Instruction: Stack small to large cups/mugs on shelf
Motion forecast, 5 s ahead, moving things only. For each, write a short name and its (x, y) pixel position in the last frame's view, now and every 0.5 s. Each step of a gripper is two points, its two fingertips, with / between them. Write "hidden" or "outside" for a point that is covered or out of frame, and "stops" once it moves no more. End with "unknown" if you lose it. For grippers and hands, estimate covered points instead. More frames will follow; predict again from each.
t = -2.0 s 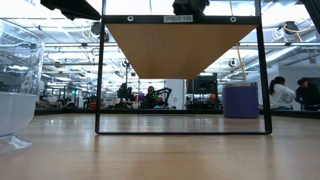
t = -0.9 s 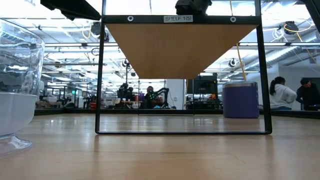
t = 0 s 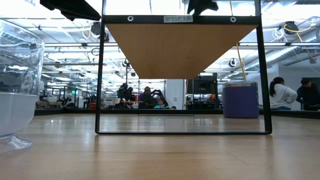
robot's left gripper: (99, 19)/(97, 17) (97, 17)/(95, 15) (96, 17)/(94, 15) (96, 17)/(94, 15) (99, 19)/(98, 18) (101, 21)/(100, 19) (105, 25)/(104, 24) (107, 32)/(108, 31) (105, 36)/(105, 35) stops
robot's right gripper: (184, 12)/(188, 16) outside outside outside/(210, 5) (222, 4)/(221, 11) (229, 27)/(229, 31) (228, 49)/(231, 51) (225, 65)/(228, 66) (222, 68)/(226, 69) (216, 71)/(221, 71) (218, 78)/(222, 78)

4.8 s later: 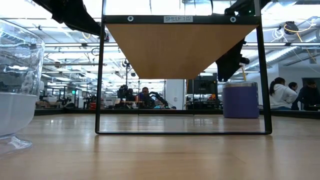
purple mug with steel rim: (241, 100) (240, 99) (239, 98) (240, 98) (245, 100) stops
robot's left gripper: (104, 35)/(103, 34) (104, 35)/(103, 34) (104, 34)/(103, 33) (104, 34)/(104, 33) (104, 34)/(104, 33) (106, 31)/(106, 30) (105, 32)/(105, 31) (107, 30)/(106, 29) stops
robot's right gripper: (216, 78)/(220, 78) (221, 78)/(226, 79) (221, 83)/(225, 82) (221, 83)/(225, 83) (225, 76)/(230, 77) (222, 66)/(227, 67) (239, 58)/(241, 59) (224, 66)/(230, 68) (220, 77)/(225, 78) (221, 82)/(226, 83) (223, 89)/(228, 89)

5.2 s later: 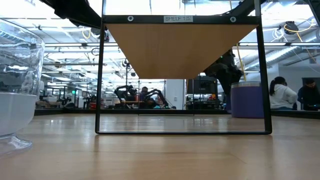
purple mug with steel rim: (247, 100) (249, 100) (253, 100) (257, 95) (261, 84) (269, 64) (273, 46) (266, 22) (241, 8) (216, 2) (205, 1)
robot's left gripper: (107, 28)/(106, 27) (107, 28)/(106, 27) (107, 28)/(106, 27) (107, 29)/(106, 27) (107, 28)/(106, 27) (109, 24)/(108, 23) (114, 14)/(113, 12) (118, 10)/(118, 4) (124, 7)/outside (145, 0)/outside outside
robot's right gripper: (225, 91)/(231, 91) (227, 92)/(231, 92) (229, 92)/(232, 92) (233, 91)/(235, 91) (234, 76)/(237, 76) (239, 53)/(242, 54) (241, 35)/(243, 37) (231, 8)/(231, 13) outside outside outside

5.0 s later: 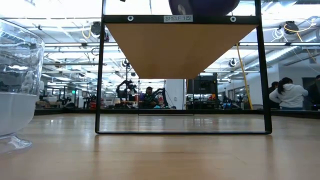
purple mug with steel rim: (205, 1) (198, 1) (195, 1) (184, 1) (170, 1) hidden hidden hidden (155, 1) (159, 1) (160, 2)
robot's right gripper: outside outside outside outside outside outside outside outside outside outside outside/(181, 7)

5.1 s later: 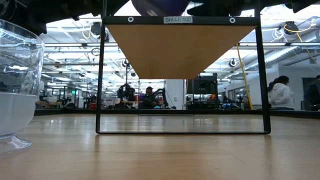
purple mug with steel rim: (161, 2) (156, 4) (143, 9) (153, 19) (153, 24) (154, 30) (152, 36) stops
robot's left gripper: outside outside (117, 6)/(116, 1) (126, 20)/(126, 16) (129, 28)/(129, 25) (130, 37)/(131, 35) (131, 43)/(131, 40) (130, 43)/(131, 40) (127, 37)/(127, 34) (120, 30)/(120, 27) (111, 21)/(108, 16)
robot's right gripper: outside/(182, 11) outside/(182, 9) outside/(187, 8) (189, 2)/(188, 13) (189, 1)/(188, 12) (189, 2)/(188, 13) (189, 2)/(188, 13) (190, 4)/(188, 15) (190, 5)/(189, 16) (191, 9)/(190, 20) (191, 10)/(190, 22)

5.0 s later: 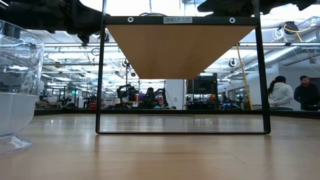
robot's left gripper: (111, 21)/(108, 16) (95, 20)/(91, 15) (79, 22)/(73, 16) (70, 11)/(62, 5) (59, 8)/(49, 0) outside (41, 7)/outside (26, 11)/(6, 2) outside outside outside
robot's right gripper: (191, 10)/(190, 22) (190, 11)/(191, 25) (190, 10)/(191, 25) (188, 3)/(190, 17) outside/(191, 2) outside/(195, 2) outside/(196, 3) outside/(195, 3) outside/(196, 7) outside/(200, 2) outside

